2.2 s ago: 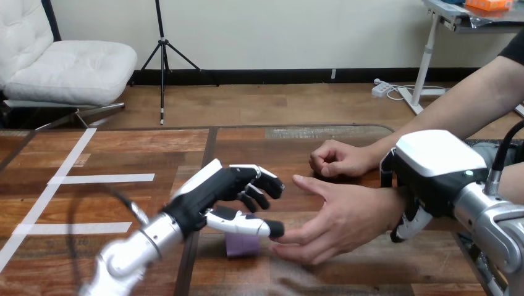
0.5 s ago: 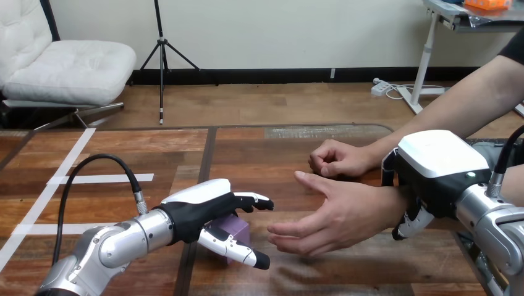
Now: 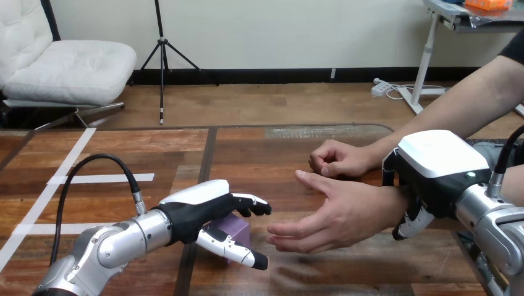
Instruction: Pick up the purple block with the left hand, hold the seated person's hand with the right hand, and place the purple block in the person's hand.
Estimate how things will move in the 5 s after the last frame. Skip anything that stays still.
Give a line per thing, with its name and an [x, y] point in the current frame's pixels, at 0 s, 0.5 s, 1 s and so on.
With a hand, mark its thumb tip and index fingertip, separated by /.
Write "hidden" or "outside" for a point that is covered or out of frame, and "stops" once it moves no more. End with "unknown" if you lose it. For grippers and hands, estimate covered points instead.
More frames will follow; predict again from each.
left robot hand: [266, 264]/[269, 212] [264, 263]/[264, 221] [260, 269]/[259, 224] [253, 273]/[256, 224] [251, 276]/[256, 224] [248, 279]/[255, 223] [244, 276]/[250, 223] [239, 262]/[238, 224] [237, 263]/[235, 225] [240, 264]/[237, 226] [245, 267]/[243, 230]

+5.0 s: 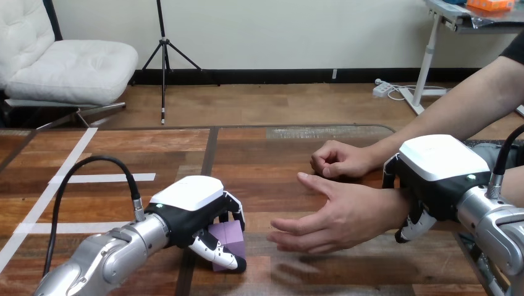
purple block: [228, 245] [241, 240] [256, 226] [262, 211] [257, 185] [253, 170] [254, 172] [257, 175] [260, 178] [268, 183] [290, 195]
left robot hand: [245, 267]/[243, 230] [260, 262]/[258, 224] [274, 245]/[271, 207] [277, 230]/[272, 191] [272, 201]/[262, 163] [270, 185]/[257, 147] [271, 187]/[258, 149] [273, 189]/[260, 152] [276, 192]/[263, 155] [283, 197]/[270, 160] [305, 209]/[292, 171]
right robot hand: [398, 240]/[389, 191] [398, 239]/[388, 191] [397, 239]/[388, 190] [397, 239]/[388, 190] [395, 238]/[387, 189] [394, 237]/[386, 189] [394, 236]/[386, 188] [393, 233]/[386, 185] [391, 229]/[384, 182] [389, 224]/[382, 179] [385, 221]/[378, 174]
human hand on the left: [298, 175]/[271, 222] [297, 176]/[268, 229] [297, 177]/[277, 222] [299, 171]/[285, 215] [303, 164]/[273, 225] [306, 159]/[266, 230] [306, 157]/[264, 227] [305, 155]/[264, 226] [304, 152]/[265, 227] [301, 150]/[265, 228] [296, 153]/[265, 228]

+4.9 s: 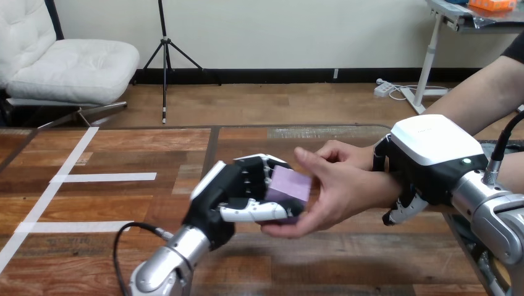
purple block: [287, 194] [301, 199] stops
left robot hand: [302, 208]/[290, 170] [317, 212]/[301, 173] [316, 208]/[302, 169] [316, 205]/[303, 166] [319, 208]/[306, 168] [320, 208]/[306, 168] [320, 212]/[307, 167] [320, 213]/[308, 164] [318, 210]/[310, 157] [315, 208]/[311, 149] [314, 206]/[312, 145]
right robot hand: [386, 221]/[377, 174] [384, 222]/[379, 175] [383, 219]/[376, 171] [383, 217]/[373, 168] [383, 217]/[372, 168] [385, 218]/[370, 165] [386, 220]/[365, 157] [383, 221]/[361, 150] [375, 219]/[358, 145] [367, 216]/[355, 140] [362, 215]/[354, 137]
human hand on the left: [296, 150]/[262, 228] [296, 168]/[277, 229] [294, 167]/[276, 224] stops

